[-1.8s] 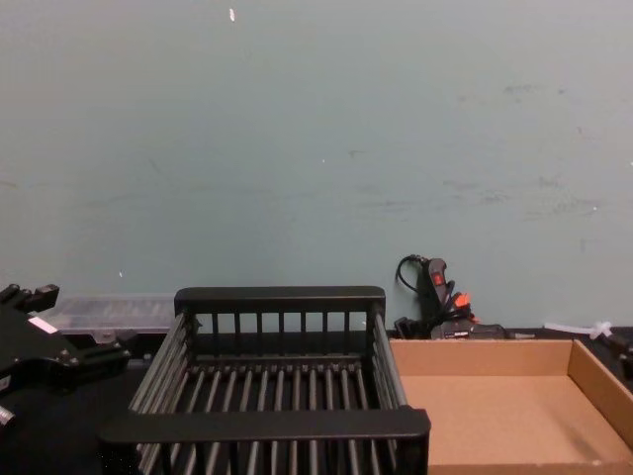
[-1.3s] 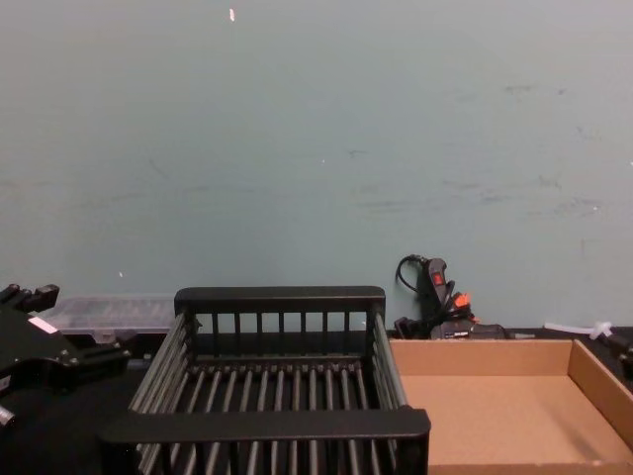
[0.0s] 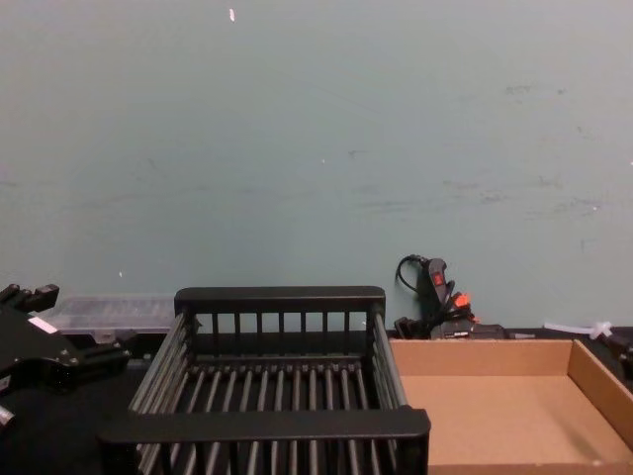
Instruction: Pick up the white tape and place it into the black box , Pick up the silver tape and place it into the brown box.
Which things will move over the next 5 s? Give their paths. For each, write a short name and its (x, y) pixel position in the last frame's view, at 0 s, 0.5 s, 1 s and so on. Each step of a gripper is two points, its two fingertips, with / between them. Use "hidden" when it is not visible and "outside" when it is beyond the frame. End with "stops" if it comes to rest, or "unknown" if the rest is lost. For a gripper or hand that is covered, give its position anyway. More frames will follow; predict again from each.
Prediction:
right gripper: (606, 343)/(631, 322) (595, 338)/(631, 315) (583, 333)/(631, 308) (575, 372)/(631, 338) (576, 433)/(631, 393) outside outside outside outside outside outside

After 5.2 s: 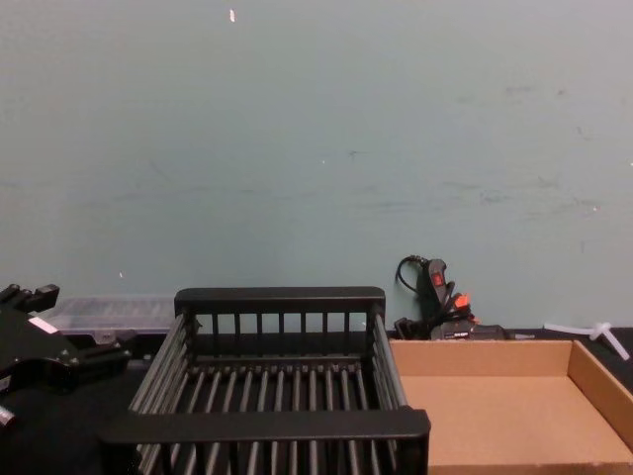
silver tape roll: hidden hidden hidden hidden hidden (584, 418) (577, 340) (556, 328) (539, 355) (539, 385) (542, 400)
right gripper: outside outside outside outside outside (595, 387)/(601, 380) (589, 310)/(595, 304) (567, 301)/(573, 295) (547, 330)/(553, 324) (546, 361)/(552, 355) (545, 373)/(555, 364)

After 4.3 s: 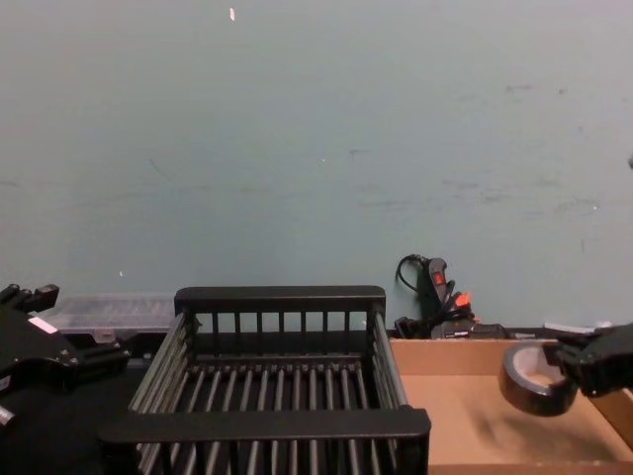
silver tape roll: (538, 380) (541, 393) (542, 411) (541, 429) stops
right gripper: (545, 355)/(551, 349) (547, 369)/(553, 363) (538, 375)/(563, 359) (527, 379)/(576, 350) (522, 379)/(585, 342) (523, 364)/(587, 325) (526, 367)/(589, 323) (524, 435)/(583, 378) (484, 473)/(540, 420) (435, 473)/(485, 443) (415, 473)/(457, 470)

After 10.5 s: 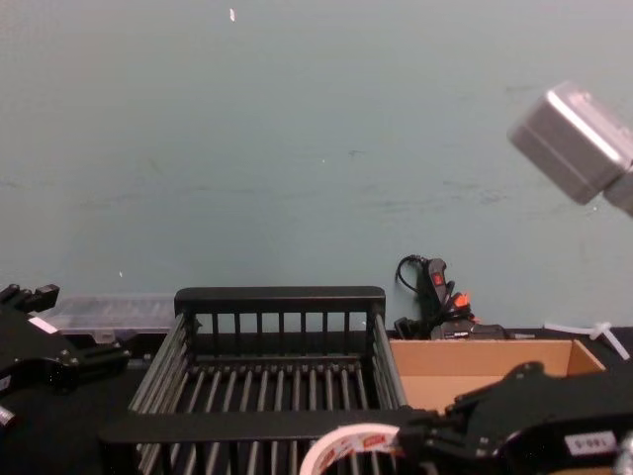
white tape roll: (380, 473) (386, 422) (380, 365) (367, 337) (346, 352) (324, 367) (311, 395) (309, 443) stops
right gripper: (400, 443)/(407, 435) (403, 383)/(410, 375) (398, 330)/(404, 324) (386, 305)/(392, 299) (364, 321)/(370, 316) (342, 338)/(348, 332) (325, 349)/(338, 337) (316, 354)/(346, 326) (304, 361)/(357, 314) (367, 344)/(425, 295) (429, 327)/(493, 276)

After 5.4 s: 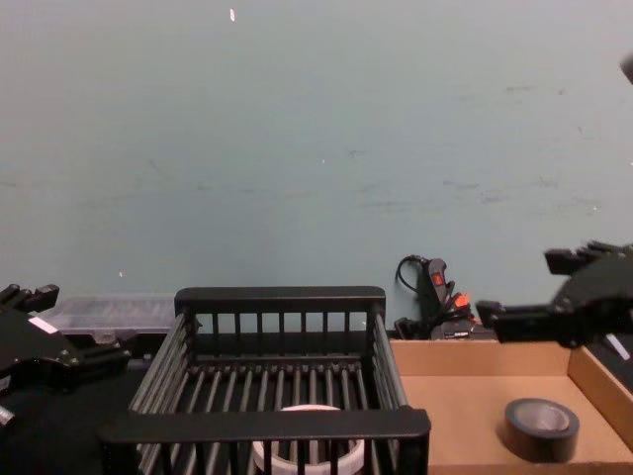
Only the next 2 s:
right gripper: (480, 314)/(548, 261) (503, 364)/(573, 313) (527, 415)/(597, 364) stops

